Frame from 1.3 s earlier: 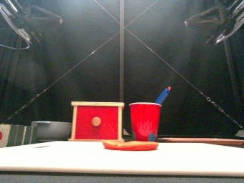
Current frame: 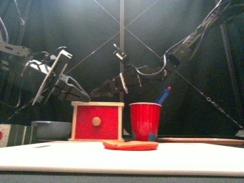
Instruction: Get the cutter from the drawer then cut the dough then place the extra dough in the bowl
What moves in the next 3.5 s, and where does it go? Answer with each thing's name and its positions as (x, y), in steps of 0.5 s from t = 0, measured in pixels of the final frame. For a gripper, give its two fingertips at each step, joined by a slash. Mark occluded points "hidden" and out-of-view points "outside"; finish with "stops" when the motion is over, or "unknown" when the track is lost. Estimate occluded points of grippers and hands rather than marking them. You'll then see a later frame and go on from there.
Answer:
red drawer with wooden knob: (97, 123) (97, 123) (97, 123) (97, 123) (97, 123) (96, 122) (94, 122) (91, 121)
left gripper: (90, 98)/(89, 101) (94, 101)/(93, 105) (100, 110)/(91, 122) (102, 115)/(94, 126) (104, 120)/(96, 130) (104, 121)/(97, 130) (103, 121)/(95, 129) (101, 119)/(93, 129)
right gripper: (90, 93)/(91, 96) (92, 100)/(93, 102) stops

